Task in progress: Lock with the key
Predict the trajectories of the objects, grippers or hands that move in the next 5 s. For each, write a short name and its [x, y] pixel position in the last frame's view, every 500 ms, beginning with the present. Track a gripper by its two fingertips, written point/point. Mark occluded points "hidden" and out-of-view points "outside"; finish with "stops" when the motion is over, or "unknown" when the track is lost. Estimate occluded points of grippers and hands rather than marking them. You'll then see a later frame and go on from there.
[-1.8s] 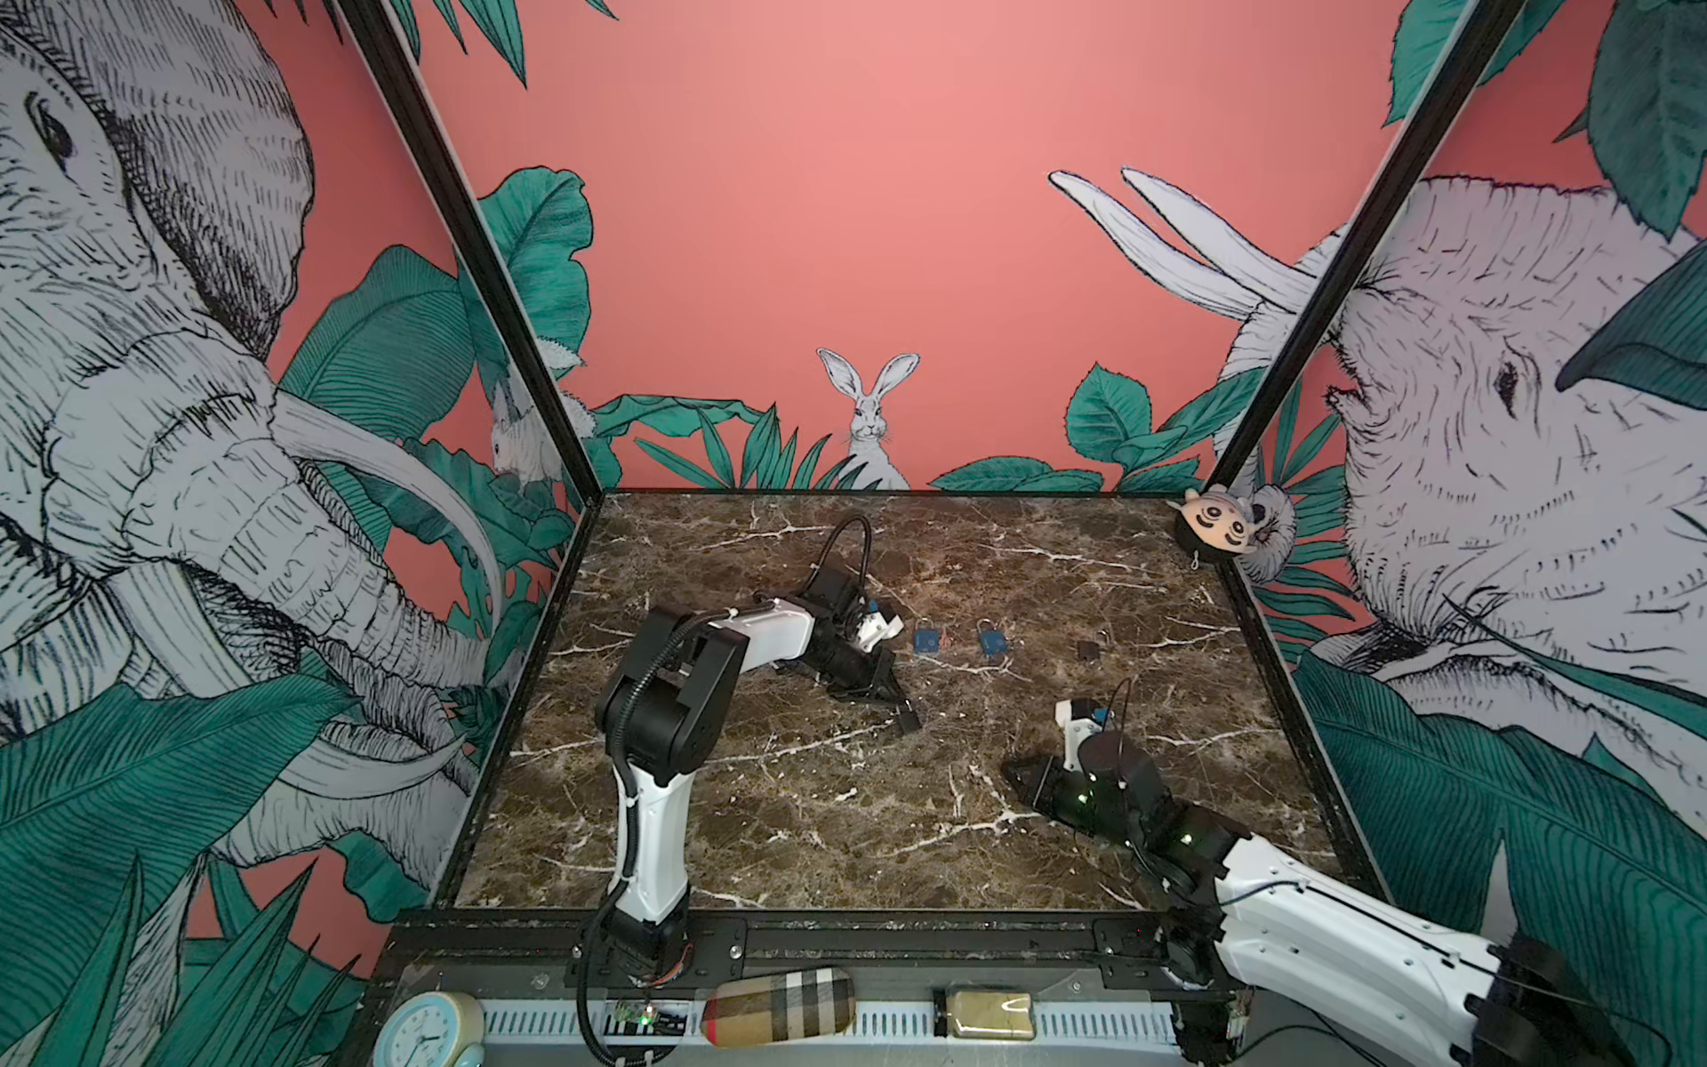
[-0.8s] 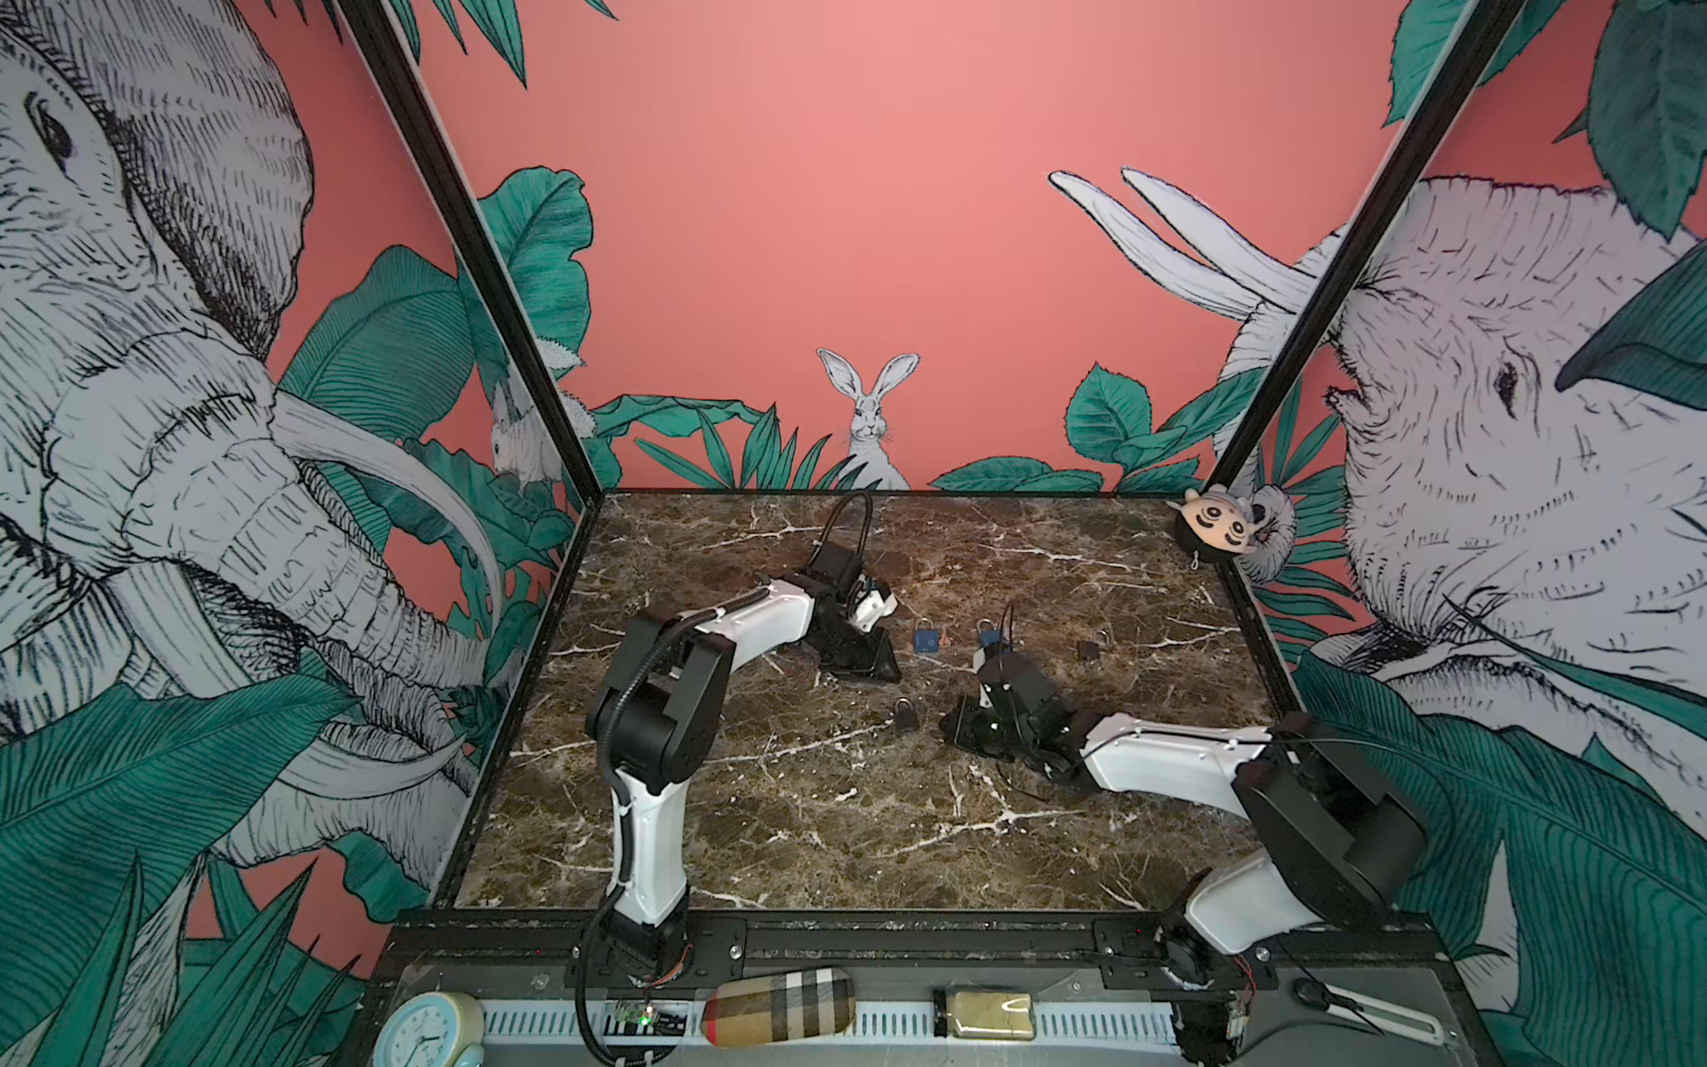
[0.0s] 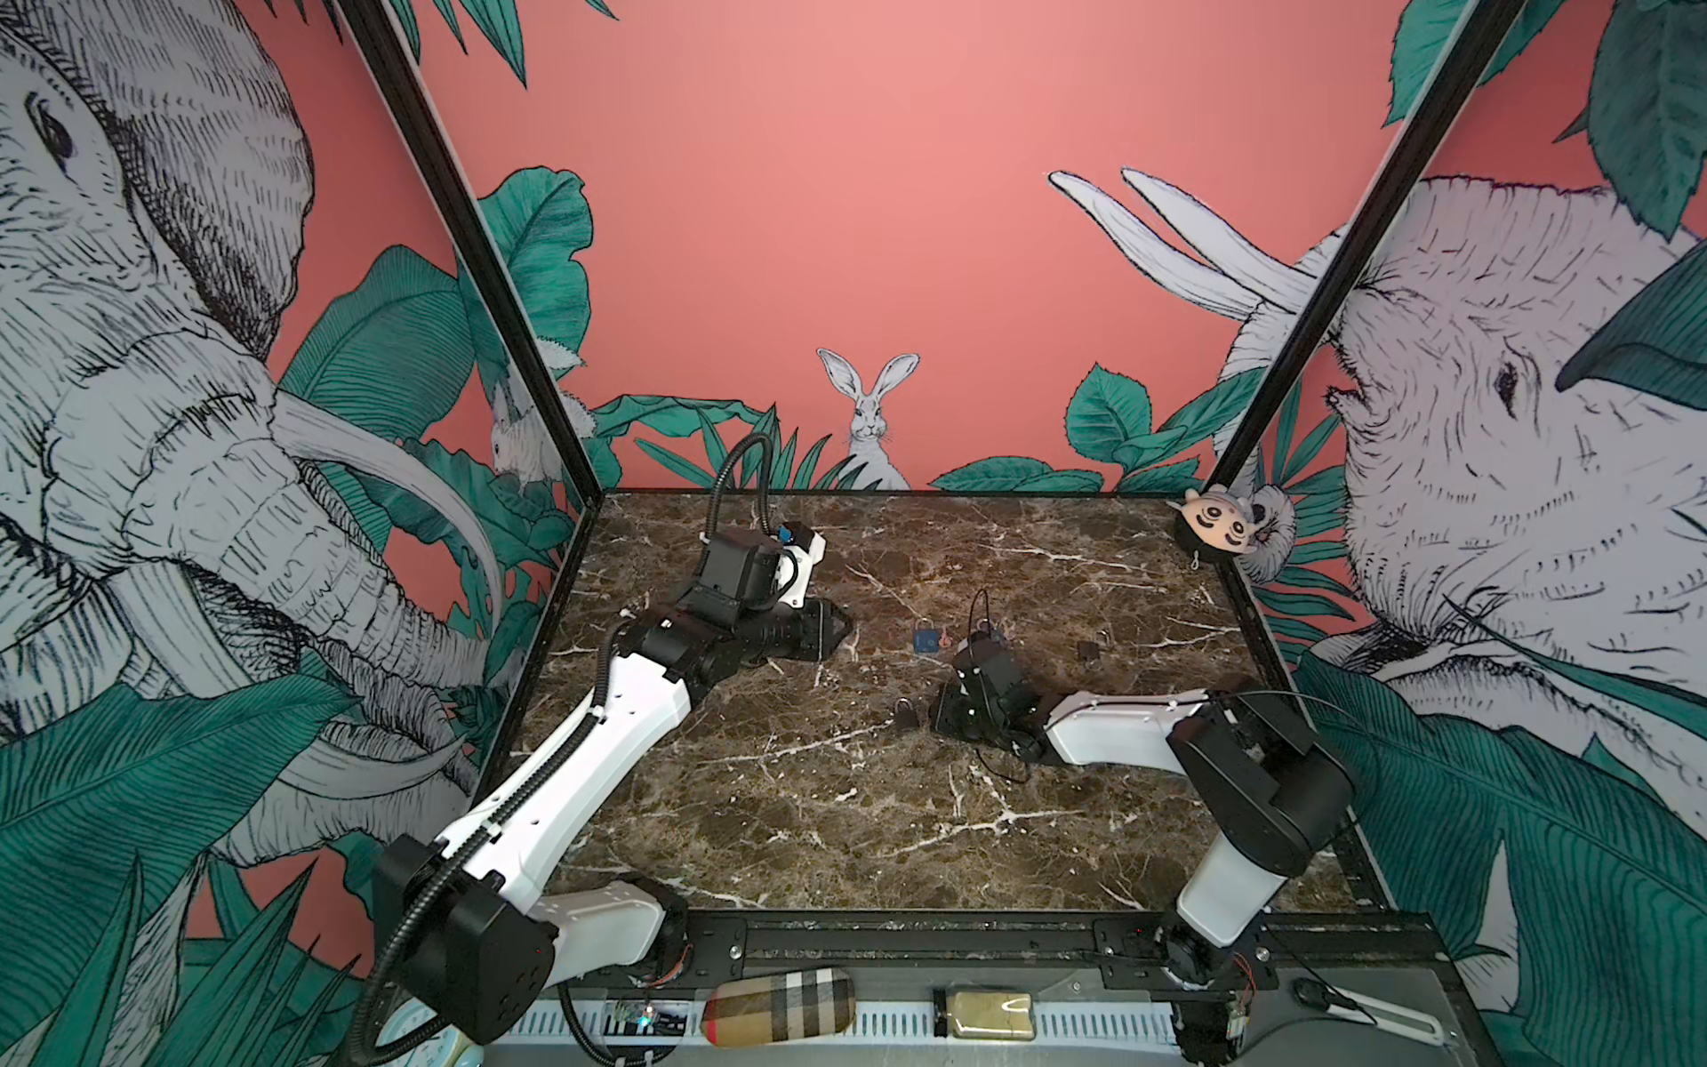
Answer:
robot's left gripper: [829, 621]/[848, 622] [809, 622]/[834, 623] [788, 623]/[826, 625] [751, 632]/[819, 632] [726, 651]/[796, 647] [723, 651]/[793, 646] [717, 649]/[788, 645] [727, 644]/[797, 646] [747, 644]/[814, 650] [795, 654]/[849, 656] [846, 667]/[890, 667]
robot's right gripper: [930, 711]/[935, 712] [924, 702]/[941, 708] [955, 683]/[1014, 697] [1060, 641]/[1123, 664] [1055, 637]/[1105, 647] [1062, 650]/[1098, 658] [1064, 649]/[1096, 656] [1076, 650]/[1091, 654] [1060, 647]/[1075, 649] [998, 675]/[1012, 670] [959, 730]/[972, 722]

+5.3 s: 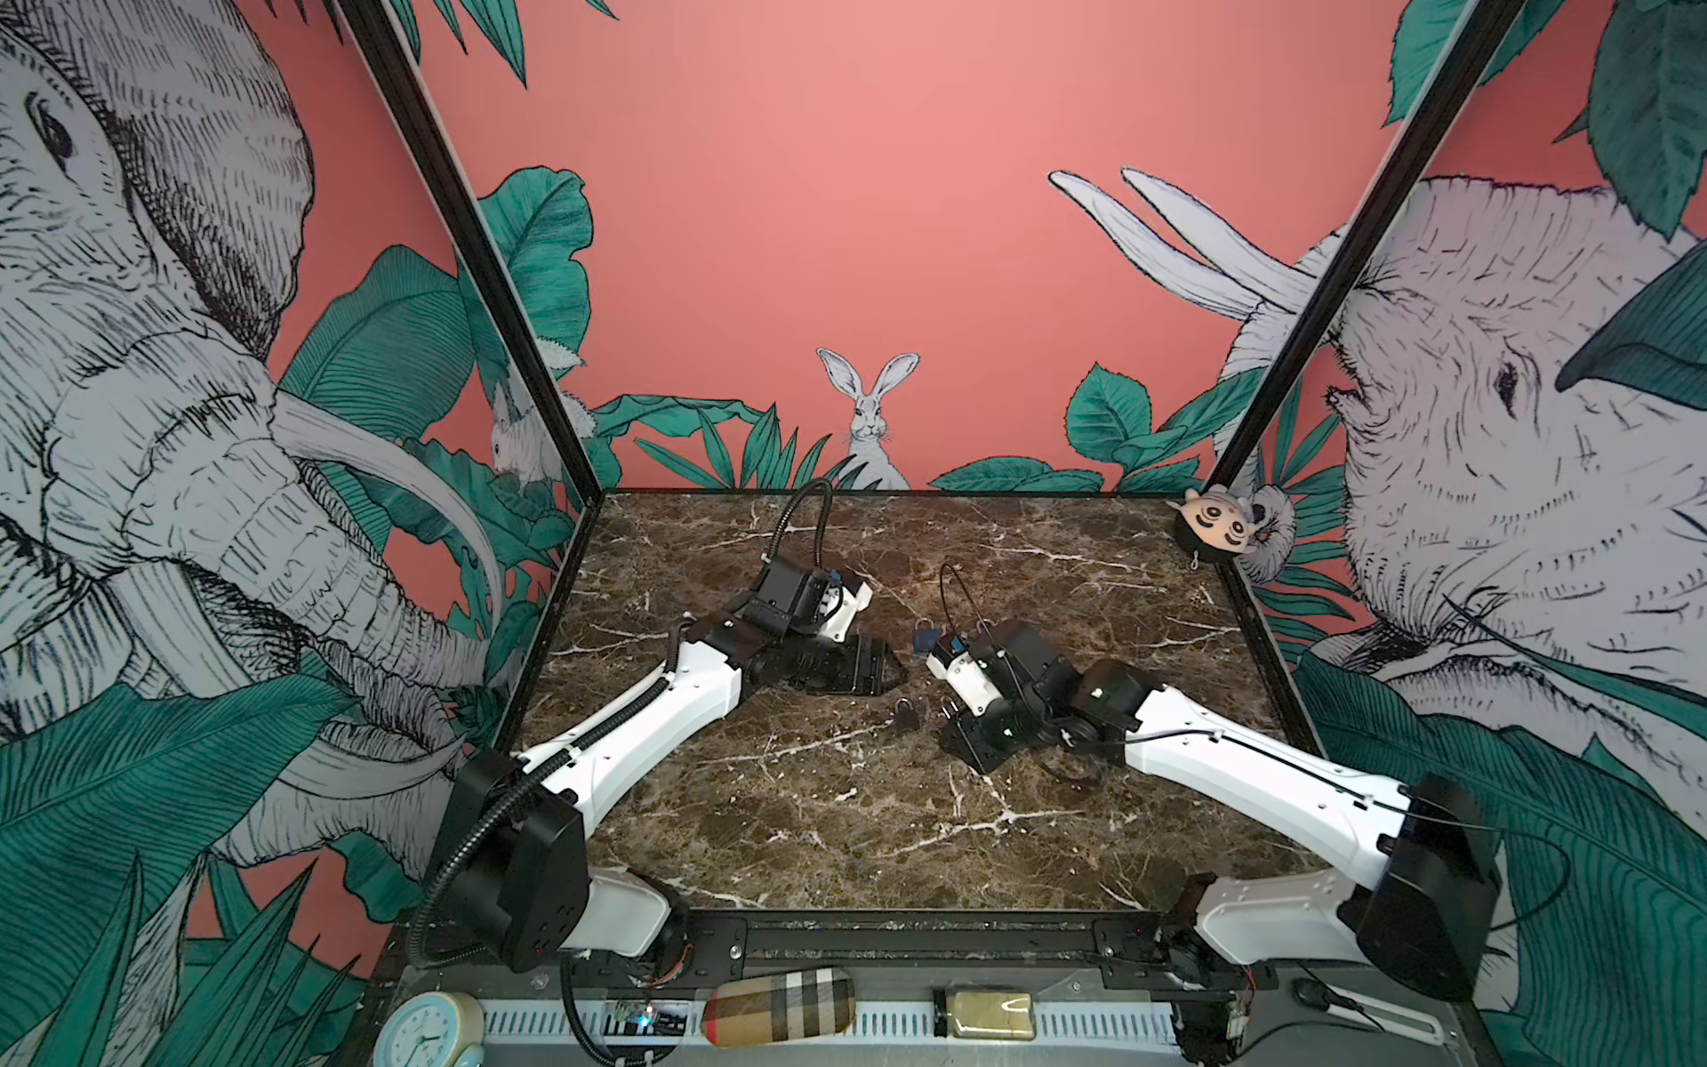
robot's right gripper: [941, 744]/[954, 735] [917, 749]/[929, 739] [905, 741]/[917, 730] [917, 730]/[930, 718] [921, 724]/[933, 712] [928, 716]/[941, 704] [927, 716]/[939, 705] [916, 720]/[928, 709] stops

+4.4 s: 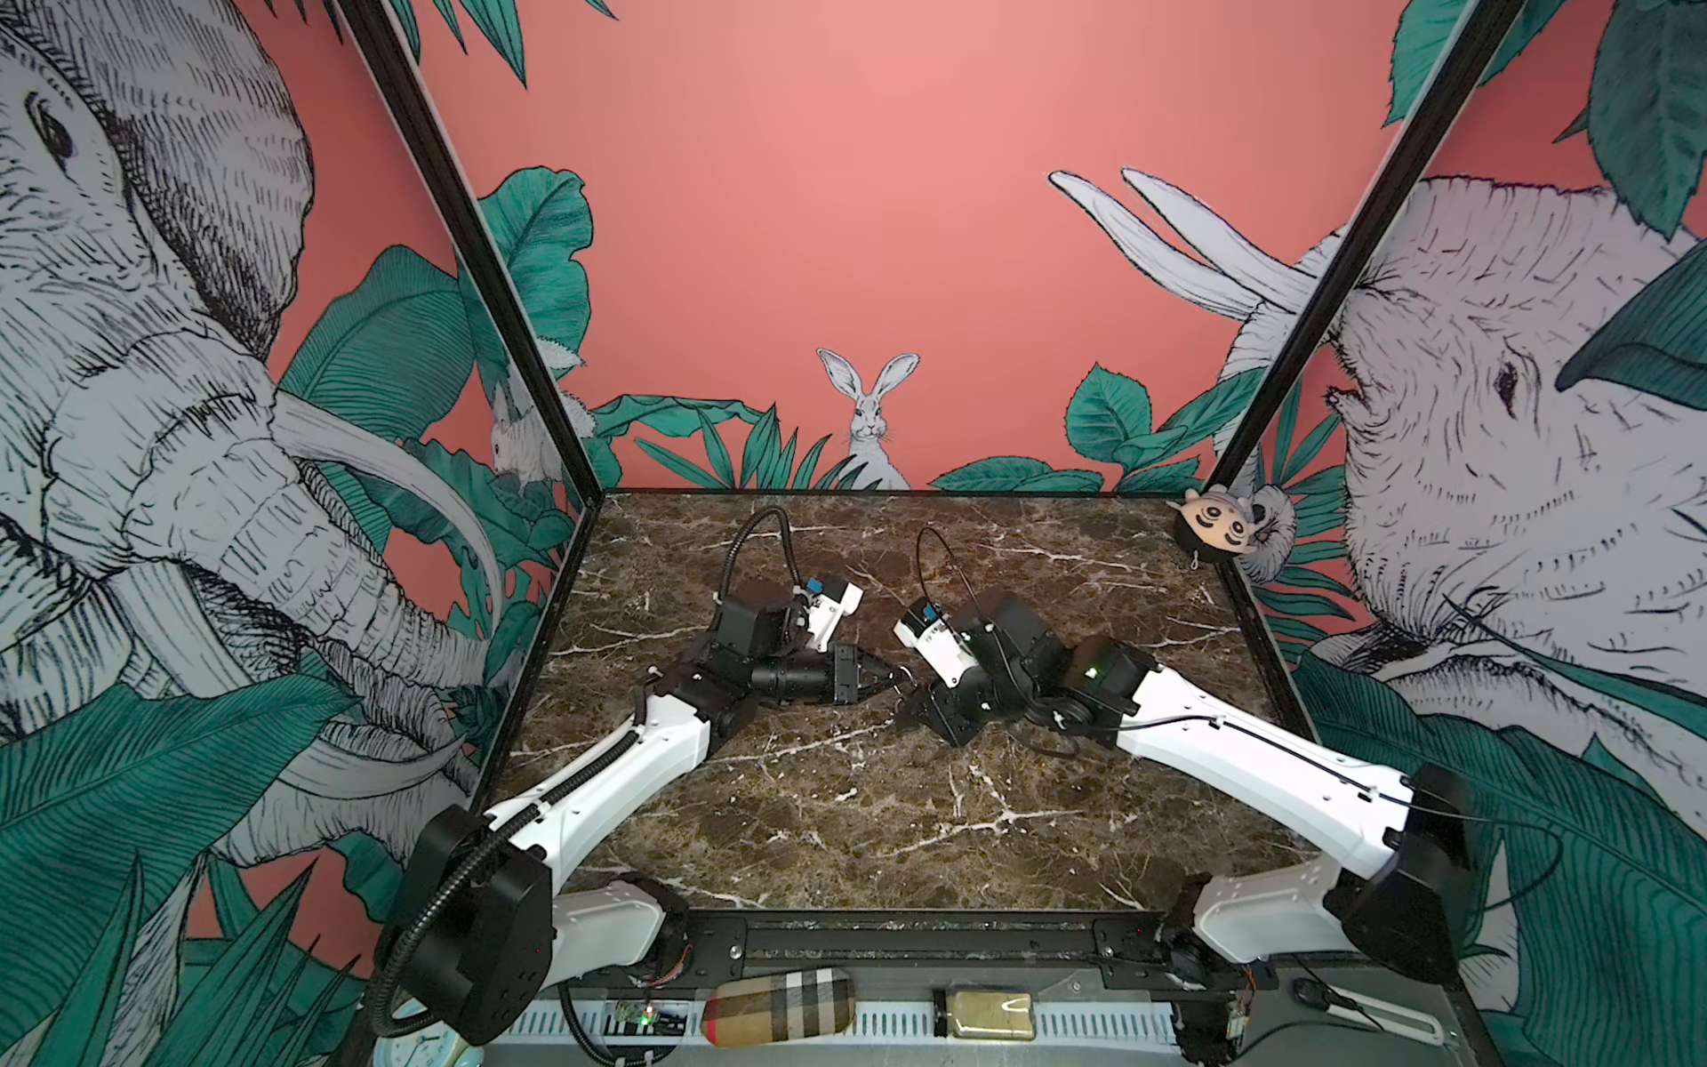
robot's left gripper: [891, 675]/[900, 674] [892, 672]/[898, 672] [893, 672]/[897, 672] [895, 670]/[896, 669] [895, 663]/[895, 663] [891, 658]/[891, 658] [886, 640]/[886, 640] stops
robot's right gripper: [907, 709]/[919, 698] [906, 711]/[918, 700] [906, 711]/[918, 700] [906, 711]/[918, 700] [903, 706]/[916, 695] [905, 707]/[927, 689] [928, 715]/[949, 700] [902, 703]/[927, 680] [906, 680]/[928, 664] stops

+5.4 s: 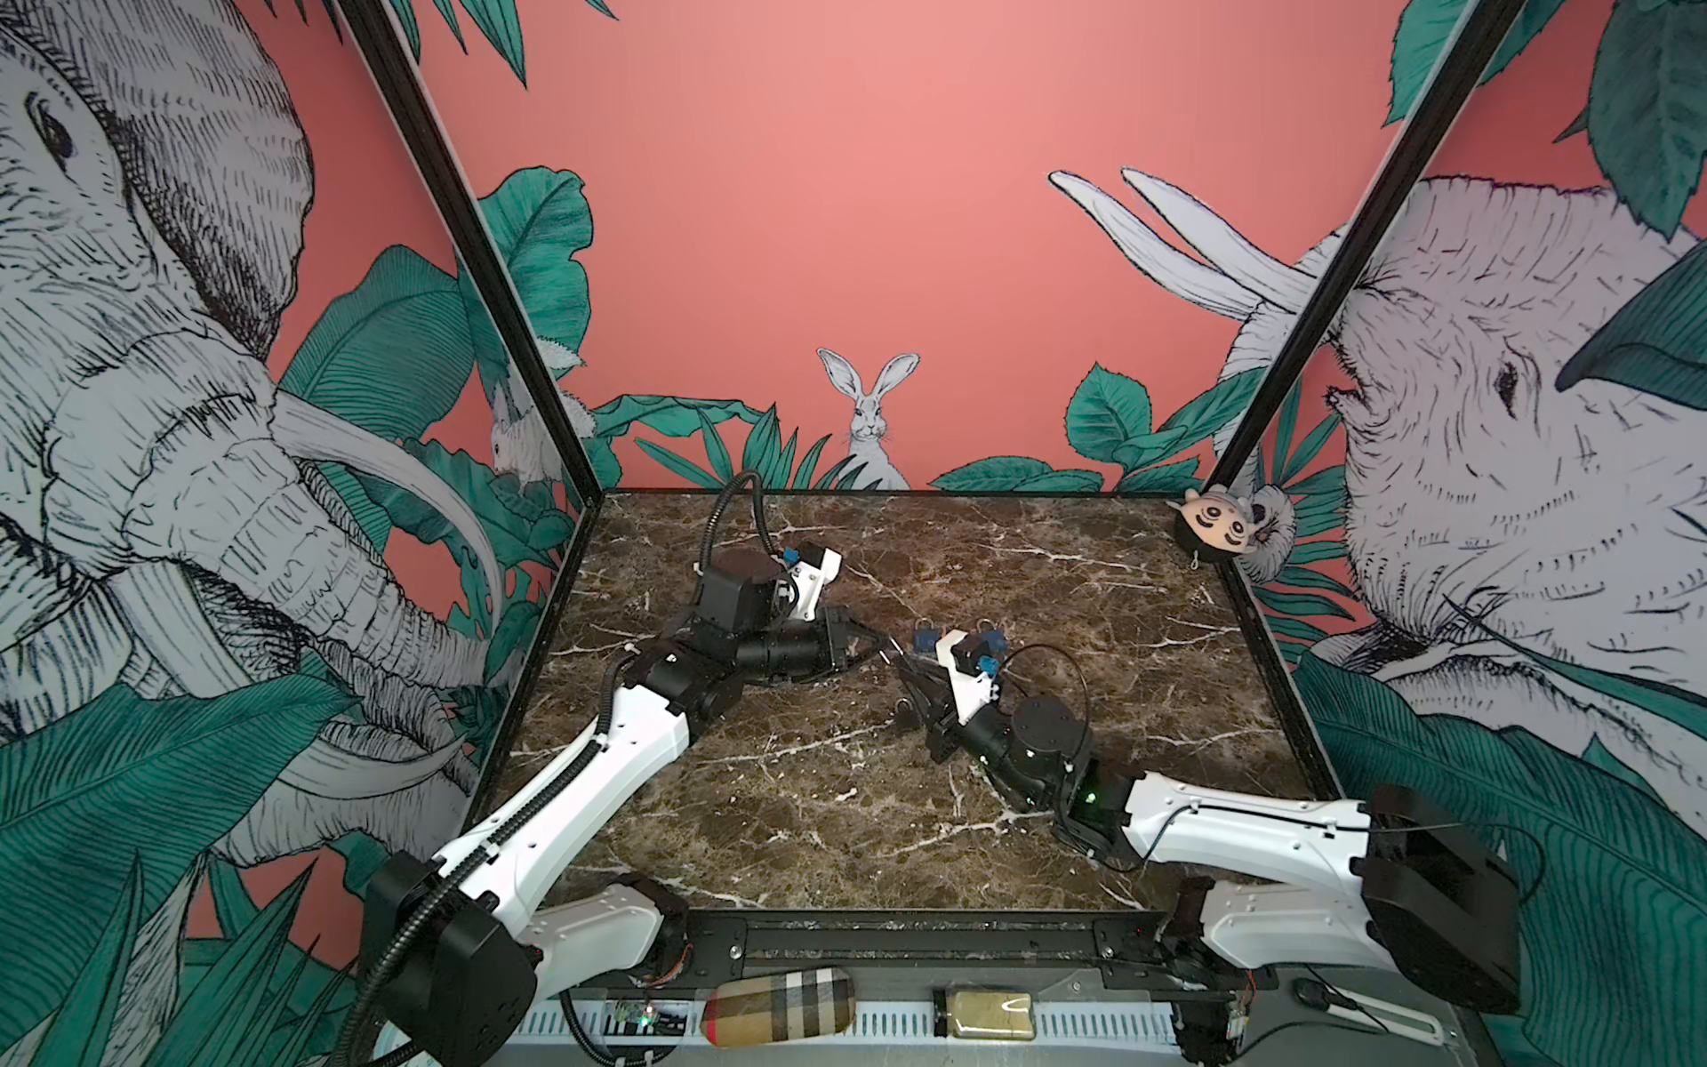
dark grey padlock: [901, 667] [915, 651] [920, 646] [922, 642] [920, 640] [918, 638] [908, 632] [904, 625] [902, 616] [914, 618] [926, 629]
robot's left gripper: [884, 639]/[884, 639] [892, 632]/[892, 632] [897, 634]/[897, 634] [898, 631]/[898, 631] [892, 626]/[892, 626] [887, 620]/[887, 620] [883, 614]/[883, 614] [886, 611]/[886, 611] [885, 602]/[885, 602] [891, 594]/[892, 594] [910, 612]/[911, 612]
robot's right gripper: [902, 672]/[907, 667] [924, 662]/[928, 661] [929, 664]/[931, 664] [930, 659]/[932, 660] [921, 651]/[923, 652] [914, 643]/[915, 645] [906, 635]/[908, 636] [908, 628]/[909, 629] [902, 616]/[903, 617] [909, 611]/[910, 612] [945, 625]/[950, 631]

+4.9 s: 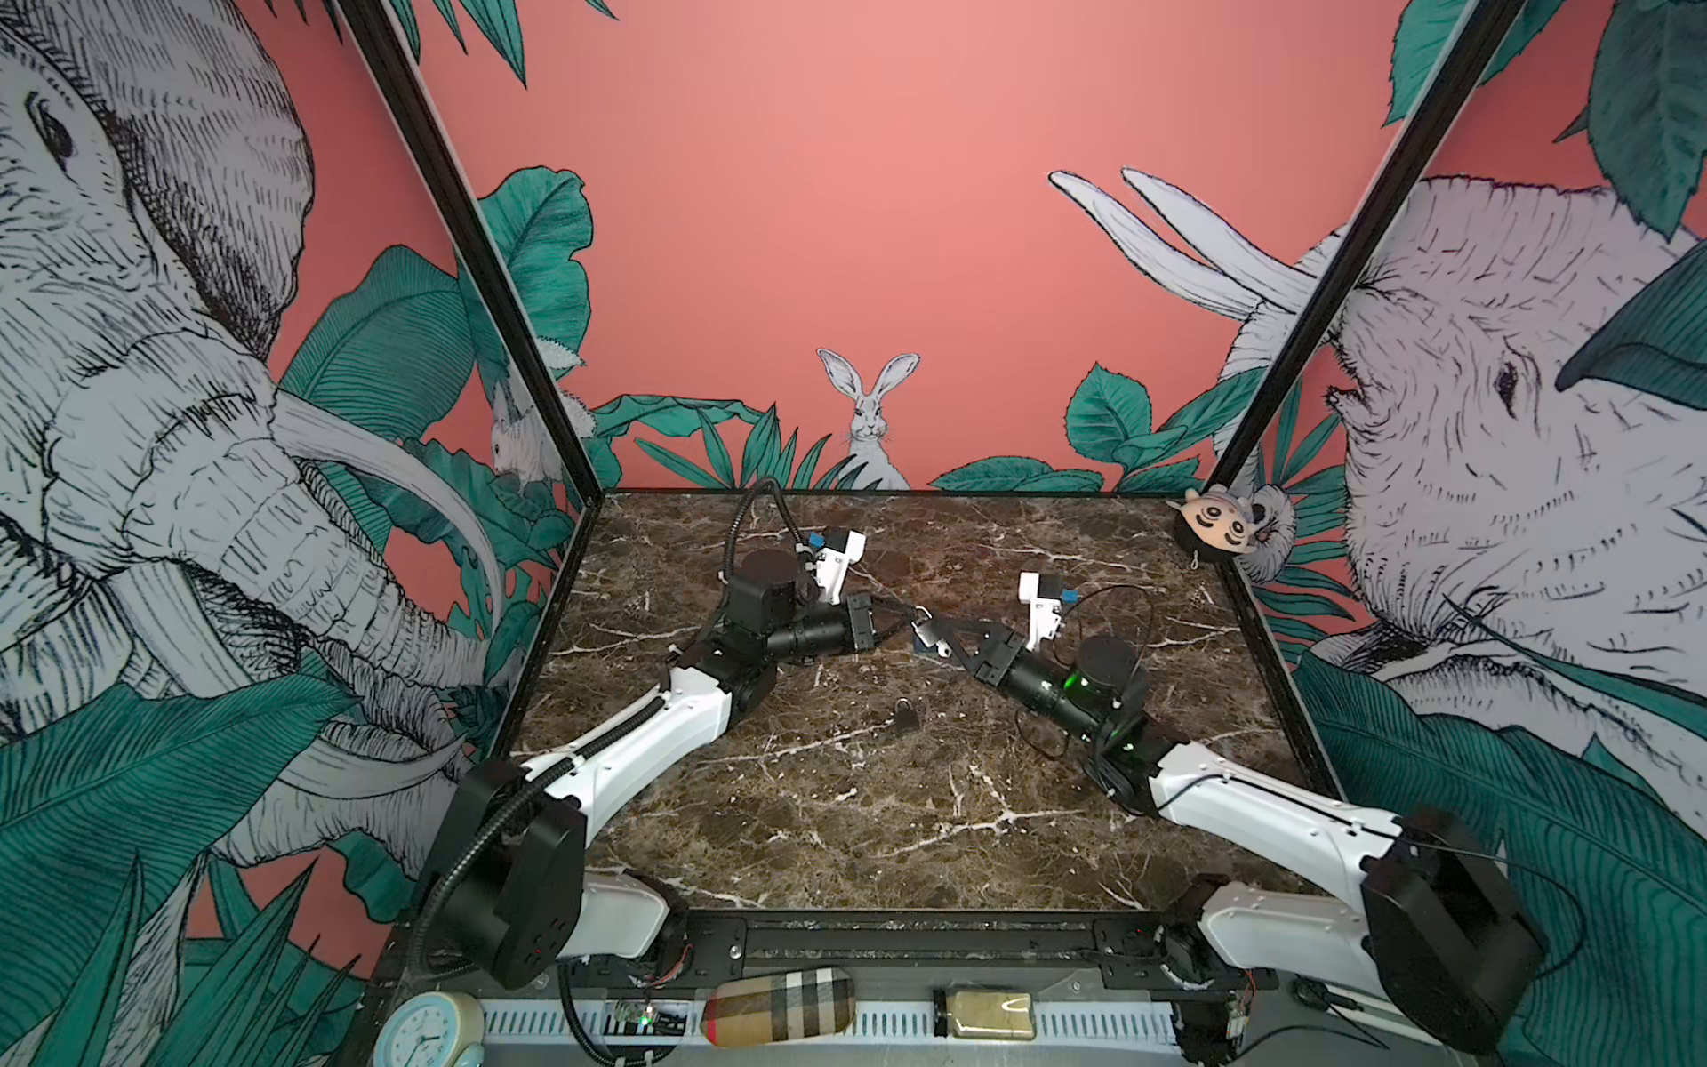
robot's right gripper: [939, 625]/[943, 629] [970, 639]/[975, 646] [942, 664]/[949, 672] [941, 658]/[946, 665] [941, 661]/[946, 667] [933, 653]/[938, 658] stops

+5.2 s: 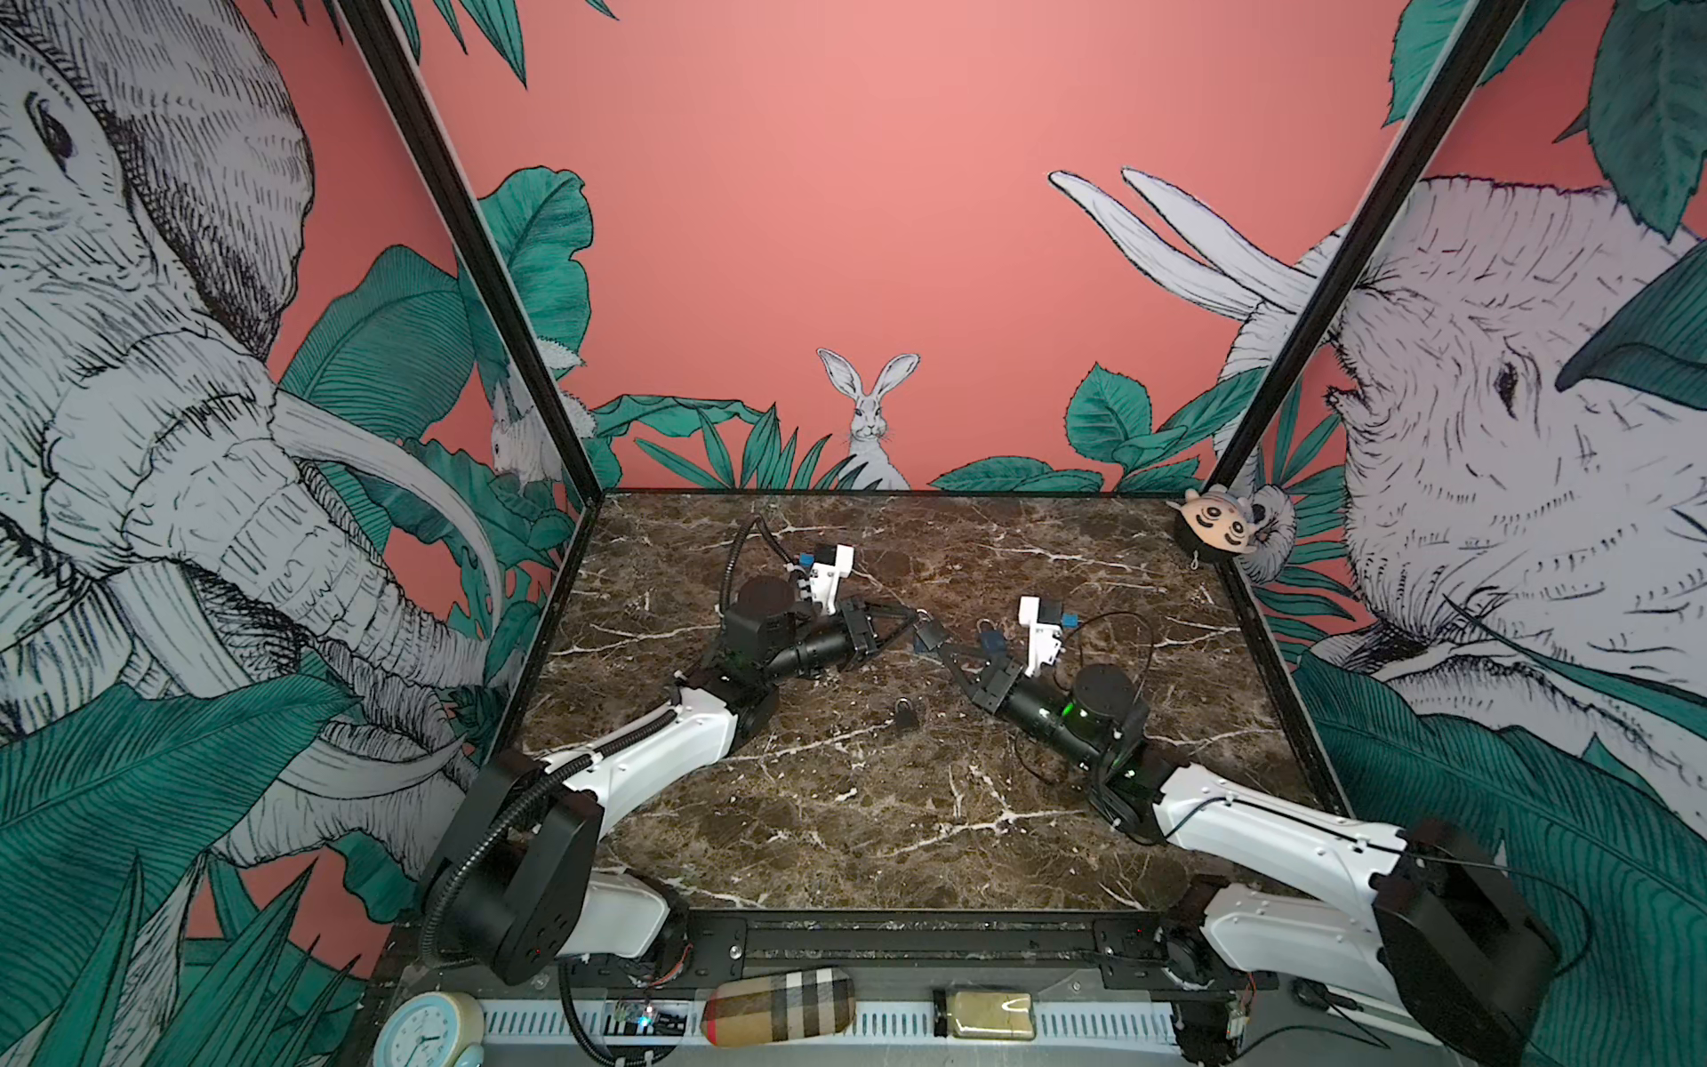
dark grey padlock: [928, 632] [924, 624] [920, 623] [929, 637] [983, 666] [1006, 684] [1008, 704] stops
robot's left gripper: [910, 610]/[910, 610] [903, 607]/[903, 607] [895, 603]/[895, 603] [906, 614]/[907, 614] [980, 653]/[980, 653] [1000, 667]/[1001, 667] [1001, 685]/[1001, 685] [1000, 687]/[1000, 687] [1001, 687]/[1001, 687] [992, 687]/[998, 686] [975, 676]/[990, 674]
robot's right gripper: [940, 652]/[940, 652] [941, 650]/[941, 650] [957, 651]/[957, 651] [1027, 675]/[1027, 675] [1064, 696]/[1064, 696] [1107, 682]/[1107, 682] [1105, 680]/[1105, 680] [1100, 681]/[1100, 681] stops

